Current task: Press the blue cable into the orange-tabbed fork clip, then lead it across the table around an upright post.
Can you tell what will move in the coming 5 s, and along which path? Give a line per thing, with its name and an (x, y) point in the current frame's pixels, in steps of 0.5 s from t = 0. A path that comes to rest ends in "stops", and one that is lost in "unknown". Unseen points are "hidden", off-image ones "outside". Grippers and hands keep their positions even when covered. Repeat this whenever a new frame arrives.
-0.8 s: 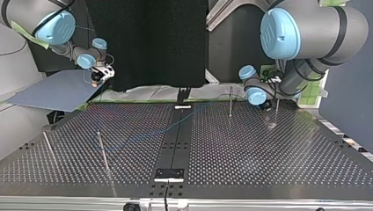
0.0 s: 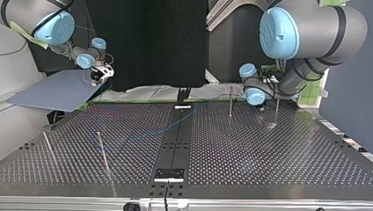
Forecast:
blue cable: (167, 129) (166, 129) (164, 128) (162, 123) (161, 118) stops
robot's left gripper: (262, 108) (256, 98) (251, 91) (246, 88) (242, 87) (239, 81) (235, 87) (226, 82) (232, 81) stops

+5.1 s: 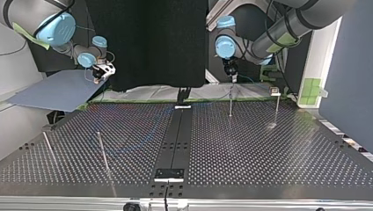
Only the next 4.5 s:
robot's left gripper: (233, 79) (228, 68) (224, 61) (204, 57) (190, 43) (185, 34) stops

